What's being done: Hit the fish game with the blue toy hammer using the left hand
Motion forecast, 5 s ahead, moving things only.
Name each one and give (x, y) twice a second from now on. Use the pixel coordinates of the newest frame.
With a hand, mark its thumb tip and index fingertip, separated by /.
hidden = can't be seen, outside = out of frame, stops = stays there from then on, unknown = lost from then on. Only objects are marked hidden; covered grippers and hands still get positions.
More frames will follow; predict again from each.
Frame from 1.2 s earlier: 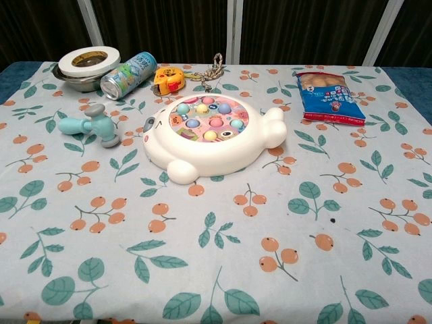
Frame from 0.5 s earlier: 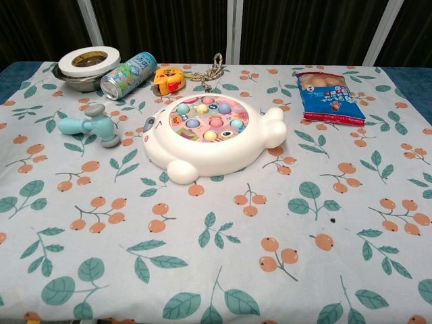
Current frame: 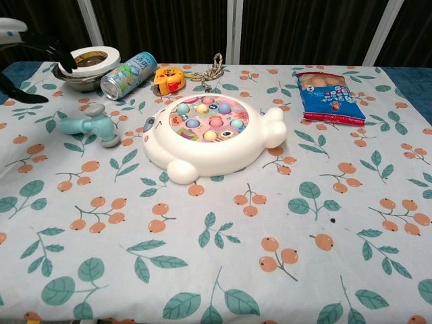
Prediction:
blue toy hammer: (92, 126) (92, 126) (93, 125) (94, 125) (92, 125) (93, 124) (95, 118) (97, 93) (137, 83) (172, 84) (183, 105)
left robot hand: (48, 101)/(72, 72) (79, 128)/(99, 104) (91, 131)/(108, 113) (94, 131)/(108, 113) (92, 132)/(103, 110) (93, 129)/(104, 110) (96, 123)/(105, 103) (99, 99)/(107, 76) (136, 89)/(150, 67) (170, 88)/(188, 66) (184, 109)/(203, 88)

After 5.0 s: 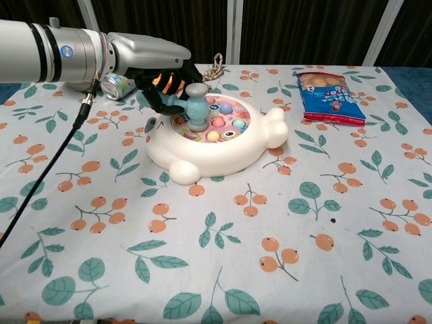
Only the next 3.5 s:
blue toy hammer: (183, 105) (198, 96) (200, 103) (160, 67) (116, 107) (106, 128) stops
left robot hand: (184, 109)/(203, 88) (200, 100)/(219, 76) (203, 107)/(221, 84) (163, 72)/(171, 47) (117, 111)/(126, 88) (107, 134)/(119, 112) (104, 139)/(120, 116) (103, 138)/(124, 115)

